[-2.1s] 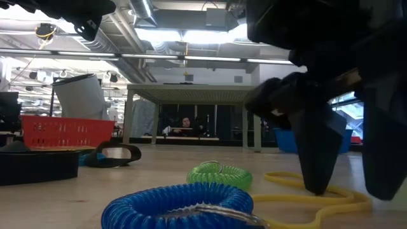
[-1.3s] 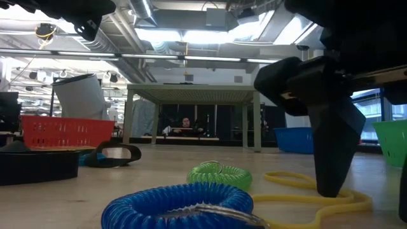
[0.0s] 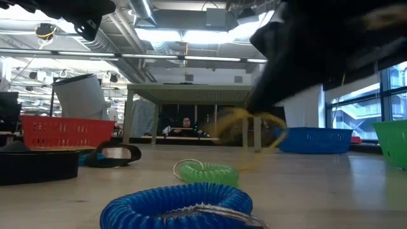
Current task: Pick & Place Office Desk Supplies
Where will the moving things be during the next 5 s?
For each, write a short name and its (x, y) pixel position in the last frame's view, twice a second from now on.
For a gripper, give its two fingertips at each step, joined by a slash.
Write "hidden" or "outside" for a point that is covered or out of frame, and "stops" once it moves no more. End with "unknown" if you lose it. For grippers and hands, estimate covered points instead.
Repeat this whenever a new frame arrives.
yellow rubber band: (247, 135) (239, 70) (255, 25) (258, 18) (292, 29) (355, 64) hidden hidden hidden (394, 36) hidden
robot's right gripper: (254, 109)/(254, 109) (231, 50)/(232, 50) outside outside outside (368, 13)/(368, 14) outside outside outside outside outside

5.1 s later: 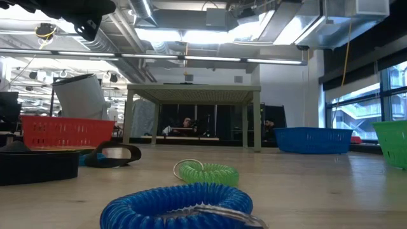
green coil keychain: (207, 174) (207, 174) (207, 174) (207, 174) (207, 174) (207, 174) (207, 174) (207, 174) (210, 174) (220, 174) (221, 118)
robot's left gripper: (114, 7)/(114, 7) (115, 7)/(114, 7) (115, 7)/(114, 7) (115, 7)/(114, 7) (115, 6)/(115, 6) outside outside outside stops
robot's right gripper: outside outside outside outside outside outside (302, 37)/(300, 49) (219, 122)/(224, 126) (210, 176)/(211, 168) (209, 173)/(209, 171) (213, 114)/(213, 114)

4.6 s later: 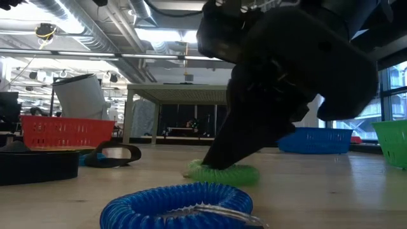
green coil keychain: (223, 174) (220, 104) (218, 8) (266, 46) (305, 68) (319, 101) (314, 125) hidden hidden hidden hidden
robot's right gripper: (209, 172)/(210, 172) (210, 85)/(210, 85) (216, 0)/(217, 1) (251, 47)/(252, 47) (301, 52)/(303, 51) (323, 94)/(325, 94) (306, 116)/(308, 115) (308, 126)/(310, 126) (305, 128)/(313, 127) (286, 97)/(298, 98) (294, 33)/(299, 44)

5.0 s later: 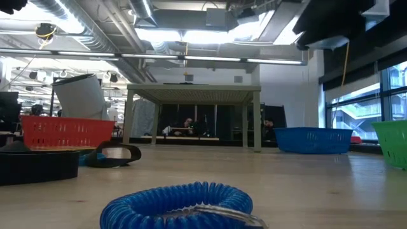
blue coil keychain: (179, 209) (179, 209) (179, 209) (179, 209) (179, 209) (179, 209) (185, 201) (193, 190) (202, 139) (212, 61) (222, 14)
robot's left gripper: outside outside outside (210, 50)/(199, 23) (209, 139)/(191, 132) (219, 158)/(202, 158) (235, 191)/(217, 201) (232, 199)/(210, 207) (235, 170)/(233, 171) (231, 16)/(231, 16) outside
robot's right gripper: (294, 33)/(299, 44) (317, 16)/(316, 28) (315, 17)/(312, 26) (323, 20)/(319, 29) (319, 21)/(317, 29) (320, 21)/(316, 29) (319, 21)/(316, 29) (319, 21)/(316, 29) (319, 21)/(316, 29) (309, 16)/(309, 23) (284, 15)/(287, 22)

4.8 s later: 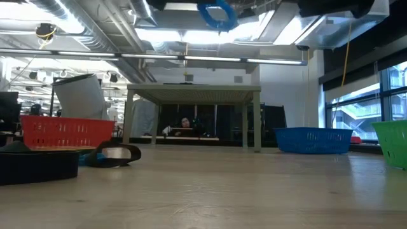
blue coil keychain: (218, 14) (228, 13) (239, 13) (238, 17) (238, 18) (252, 41) (275, 92) (302, 108) (314, 125) hidden hidden
robot's left gripper: outside outside outside outside outside (226, 3)/(234, 1) (220, 6)/(230, 4) (219, 1)/outside stops
robot's right gripper: (298, 7)/(300, 15) (262, 30)/(262, 37) (251, 12)/(250, 24) (244, 21)/(245, 29) (245, 25)/(245, 26) (247, 31)/(247, 31) (273, 85)/(273, 85) (307, 101)/(307, 101) (317, 120)/(317, 120) (315, 122)/(320, 122) (312, 123)/(323, 123)

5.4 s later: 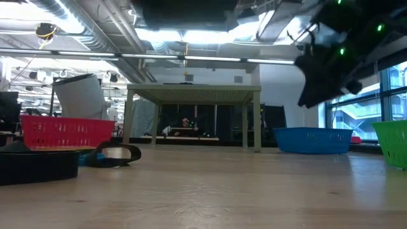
black elastic loop: (113, 155) (113, 155) (110, 156) (113, 158) (214, 35) (226, 11) (206, 15) (177, 10) (158, 3) (165, 4) (164, 8)
robot's left gripper: (226, 15)/(234, 4) (138, 123)/(140, 121) (123, 161)/(125, 165) (128, 162)/(128, 163) (226, 40)/(227, 39) (241, 8)/(241, 8) (215, 40)/(215, 40) outside outside outside outside
robot's right gripper: (298, 105)/(305, 106) (290, 77)/(294, 81) (291, 79)/(295, 83) (291, 80)/(296, 84) (288, 76)/(293, 81) (278, 23)/(277, 31) (269, 36)/(265, 41) (259, 30)/(256, 39) outside outside/(201, 8) outside/(196, 1)

